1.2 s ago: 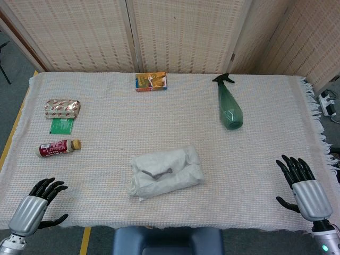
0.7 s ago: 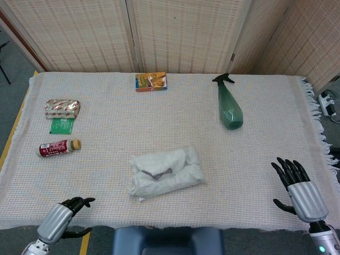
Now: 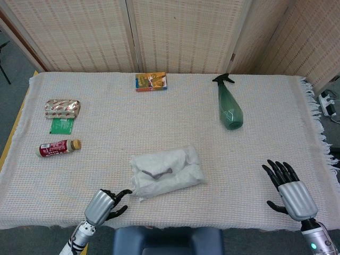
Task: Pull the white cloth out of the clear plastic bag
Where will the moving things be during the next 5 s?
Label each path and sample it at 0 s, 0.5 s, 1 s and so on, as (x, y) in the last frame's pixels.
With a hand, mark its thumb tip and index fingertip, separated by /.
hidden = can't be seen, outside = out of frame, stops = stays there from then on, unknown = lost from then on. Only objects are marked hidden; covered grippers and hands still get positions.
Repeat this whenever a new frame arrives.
left robot hand: (127, 206)/(132, 192) (133, 199)/(137, 190) (131, 196)/(134, 188) (132, 196)/(135, 191) (134, 199)/(137, 194) (135, 200)/(138, 194) (134, 199)/(138, 194) (134, 199)/(137, 193) (134, 199)/(137, 193) (133, 198)/(137, 193) (129, 195)/(132, 190)
right robot hand: (267, 202)/(262, 165) (267, 203)/(262, 166) (267, 202)/(261, 166) (262, 203)/(255, 169) (239, 201)/(234, 180) (224, 188)/(226, 180) (216, 183)/(219, 178) (209, 181)/(212, 177) (206, 181)/(208, 177) (203, 180)/(205, 177) (207, 178)/(209, 175)

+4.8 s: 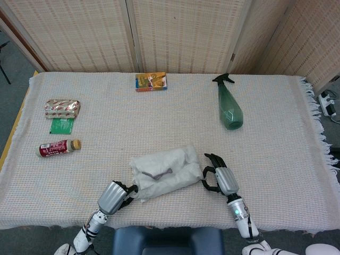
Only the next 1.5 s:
white cloth: (165, 172) (167, 172) (145, 172) (137, 172)
clear plastic bag: (167, 172) (177, 169) (197, 165) (208, 165)
left robot hand: (133, 198)/(136, 192) (124, 191)/(126, 186) (97, 178)/(99, 173) (93, 180)/(92, 160)
right robot hand: (202, 180)/(204, 177) (215, 174)/(216, 172) (236, 167)/(237, 164) (250, 170)/(256, 152)

